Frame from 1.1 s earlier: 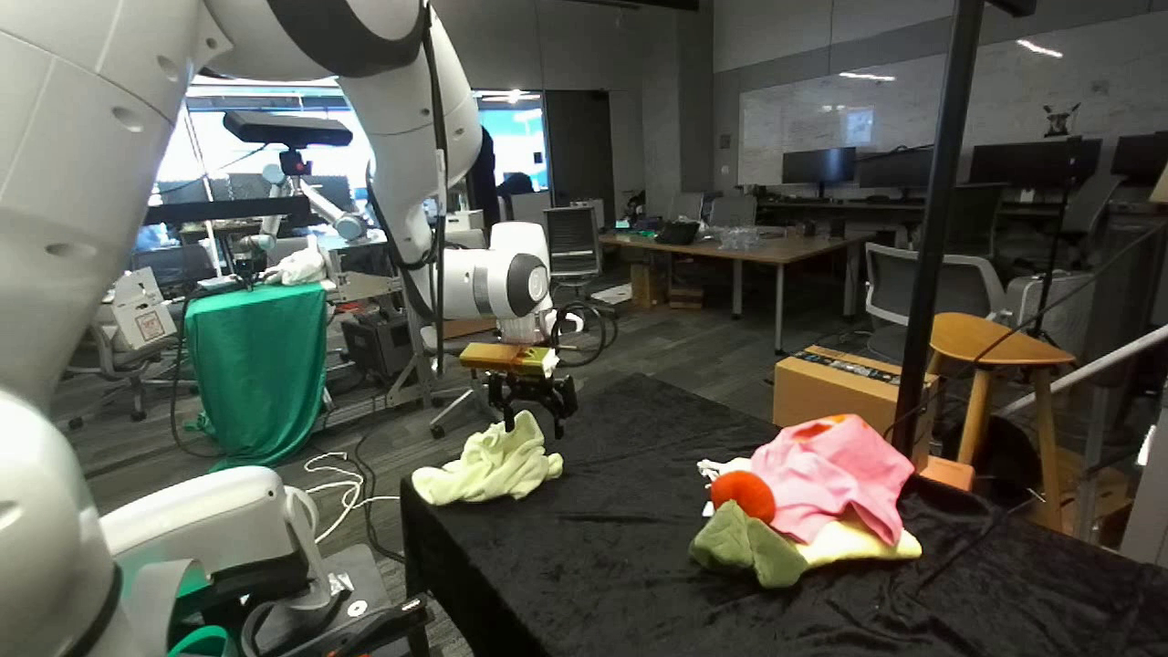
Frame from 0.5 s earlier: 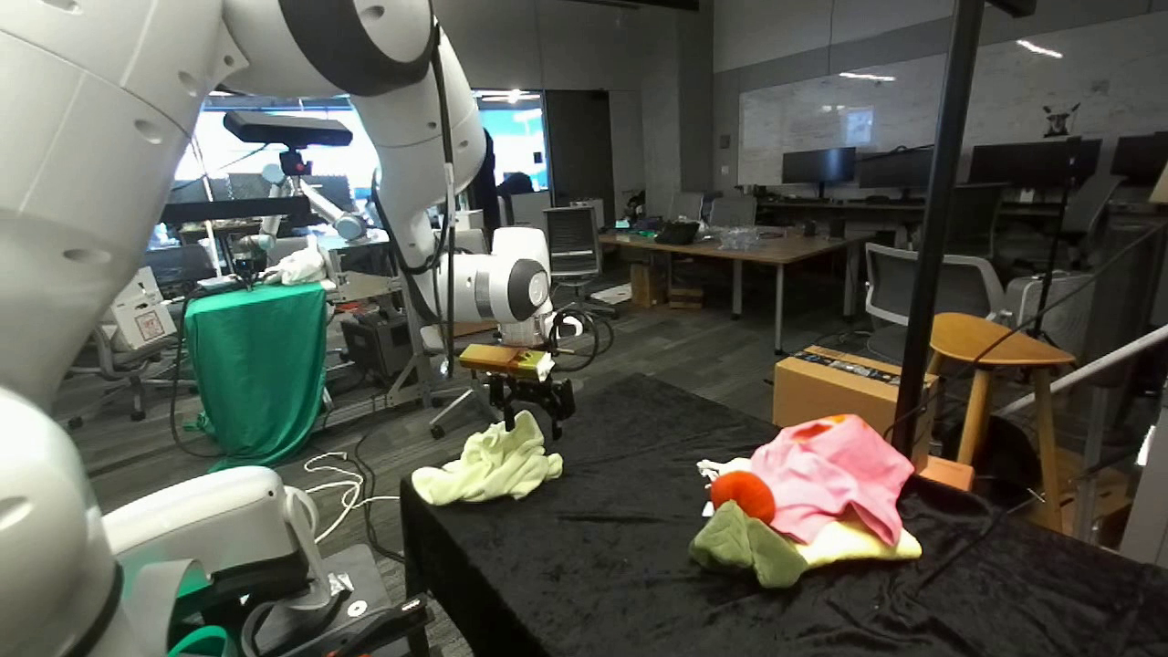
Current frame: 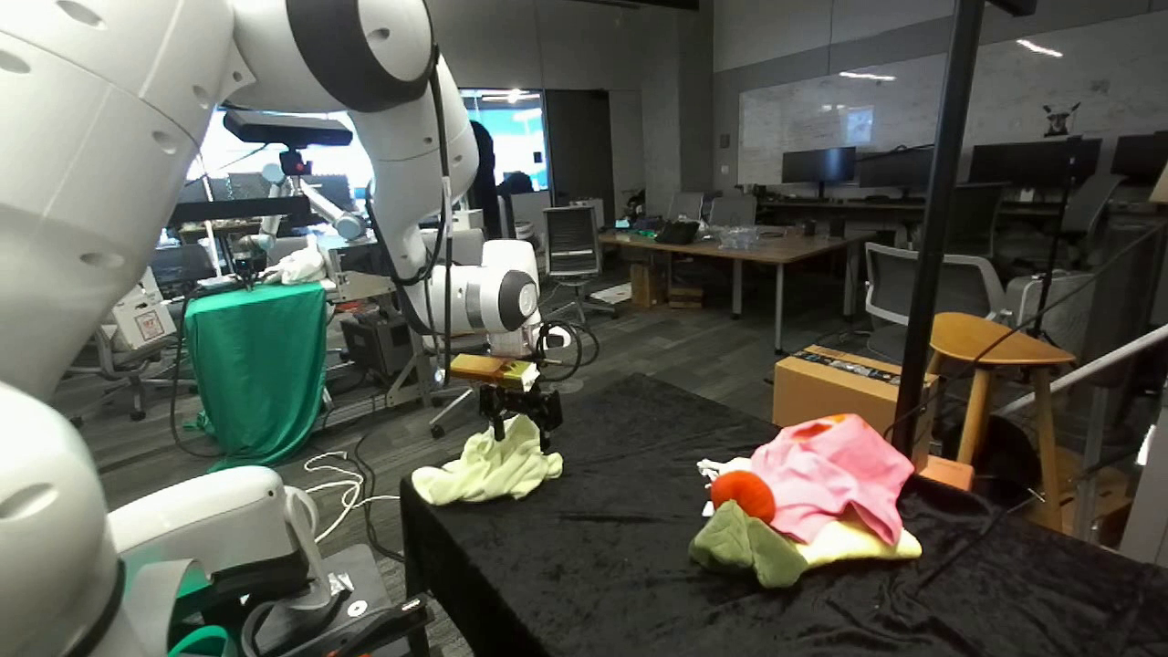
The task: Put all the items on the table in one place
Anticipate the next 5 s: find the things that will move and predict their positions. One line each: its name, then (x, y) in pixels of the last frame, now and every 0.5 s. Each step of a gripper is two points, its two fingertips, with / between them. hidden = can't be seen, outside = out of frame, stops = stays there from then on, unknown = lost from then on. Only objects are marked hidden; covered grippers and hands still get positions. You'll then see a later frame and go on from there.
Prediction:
pale green cloth: (493, 465) (493, 465) (493, 465) (493, 465) (493, 466) (492, 467) (490, 468) (488, 469) (495, 462) (545, 438) (623, 411)
gripper: (544, 446)/(502, 438) (530, 448)/(488, 441) (531, 449)/(489, 442) (546, 448)/(504, 440) (554, 451)/(513, 442) (555, 458)/(512, 447) (546, 468)/(503, 456) (535, 473)/(512, 467) (530, 461)/(528, 460) (559, 415)/(556, 415) (636, 384)/(633, 383)

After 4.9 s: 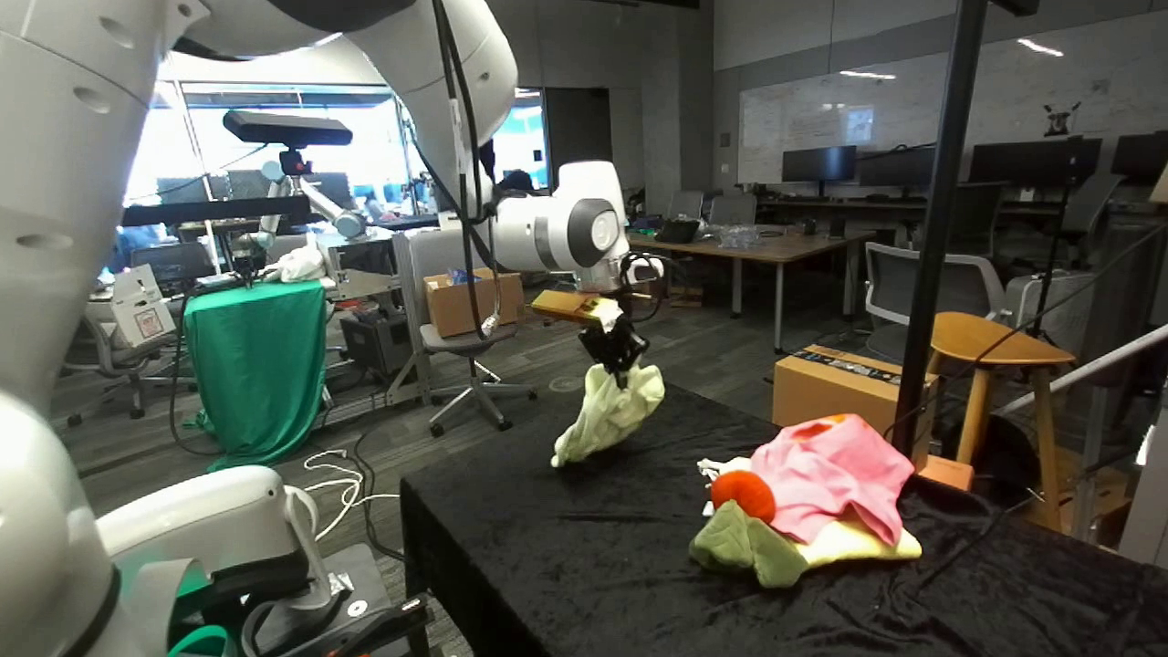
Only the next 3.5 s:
pale green cloth: (610, 411) (709, 416) (781, 418) (804, 440) (818, 469) stops
gripper: (623, 386)/(620, 385) (723, 377)/(720, 375) (798, 385)/(795, 382) (823, 409)/(814, 401) (844, 435)/(817, 406) (799, 425)/(757, 396) (723, 354)/(673, 337) (688, 279)/(628, 273)

